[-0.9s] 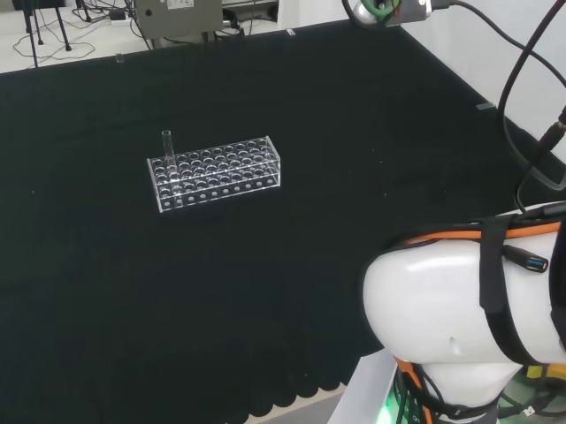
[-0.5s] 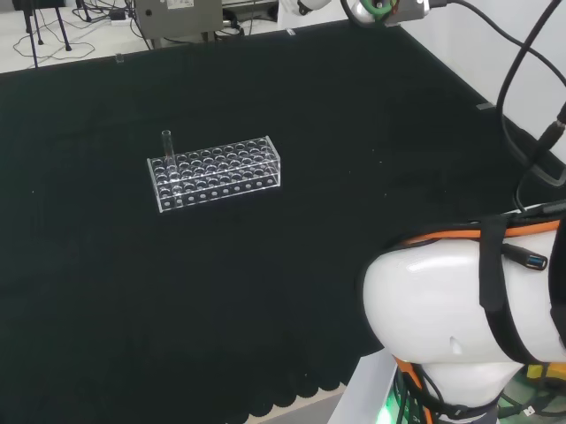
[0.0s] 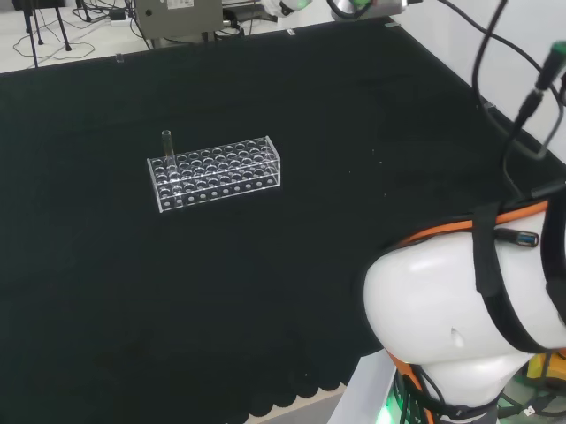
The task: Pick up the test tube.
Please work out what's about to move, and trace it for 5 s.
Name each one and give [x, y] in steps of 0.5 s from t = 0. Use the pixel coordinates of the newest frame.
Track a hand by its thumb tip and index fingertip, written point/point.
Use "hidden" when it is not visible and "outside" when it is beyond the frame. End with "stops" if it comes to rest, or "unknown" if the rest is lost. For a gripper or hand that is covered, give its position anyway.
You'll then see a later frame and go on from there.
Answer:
robot hand: [270, 8]/[263, 0] [241, 17]/[234, 0] [217, 32]/[208, 4] [202, 53]/[192, 22] [187, 74]/[175, 40] [181, 104]/[169, 76] [173, 123]/[160, 97] [170, 136]/[157, 113] [169, 142]/[157, 121] [167, 146]/[158, 127] [165, 150]/[159, 133]

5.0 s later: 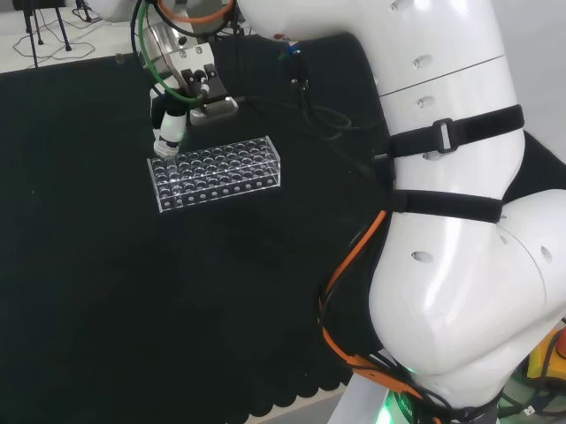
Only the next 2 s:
clear glass test tube: [172, 168] [172, 168] [172, 168] [170, 158] [168, 153]
robot hand: [165, 150]/[159, 133] [166, 151]/[162, 137] [167, 152]/[164, 141] [164, 141]/[160, 130] [161, 136]/[157, 125]

